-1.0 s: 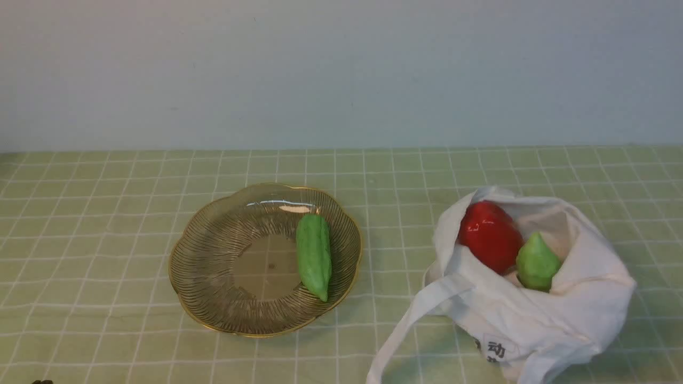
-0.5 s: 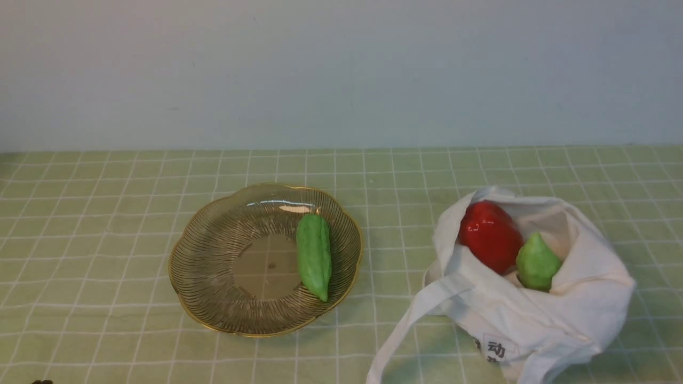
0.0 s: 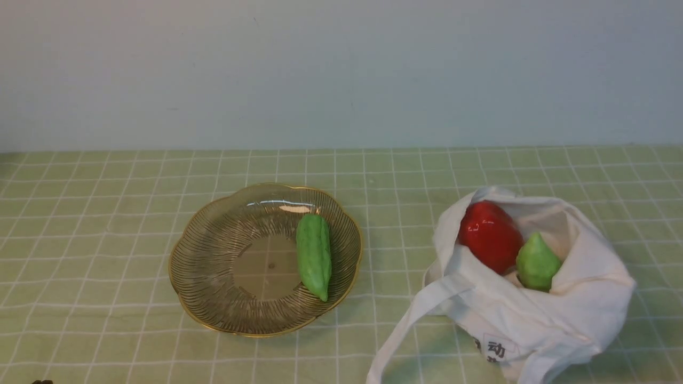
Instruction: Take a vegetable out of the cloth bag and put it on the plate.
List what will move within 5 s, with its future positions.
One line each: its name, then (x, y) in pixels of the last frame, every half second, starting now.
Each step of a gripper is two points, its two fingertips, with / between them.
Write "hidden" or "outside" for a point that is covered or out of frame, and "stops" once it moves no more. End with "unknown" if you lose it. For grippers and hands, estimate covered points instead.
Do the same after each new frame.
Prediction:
light green gourd: (538, 269) (538, 269) (538, 269) (538, 269) (538, 269) (538, 269) (537, 270) (543, 207) (412, 126) (274, 229) (280, 273)
robot's right gripper: outside outside outside outside (666, 216)/(666, 216) (541, 227)/(551, 223) (511, 250)/(544, 237) (531, 174)/(539, 171) (413, 74)/(421, 70) (255, 193)/(263, 189) (239, 224)/(275, 207)

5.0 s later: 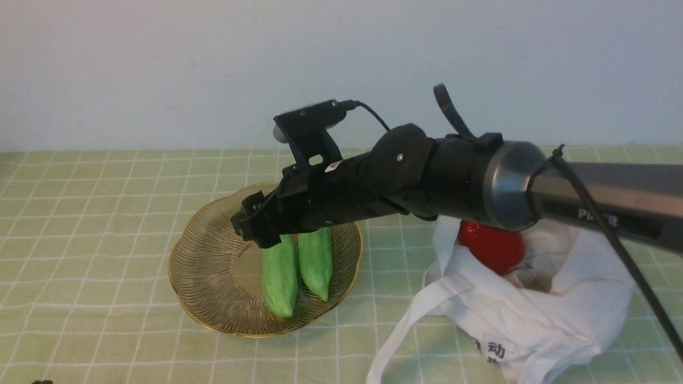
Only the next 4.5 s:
robot's right gripper: (239, 224)/(275, 207) (360, 134)/(366, 132) outside outside outside outside outside stops

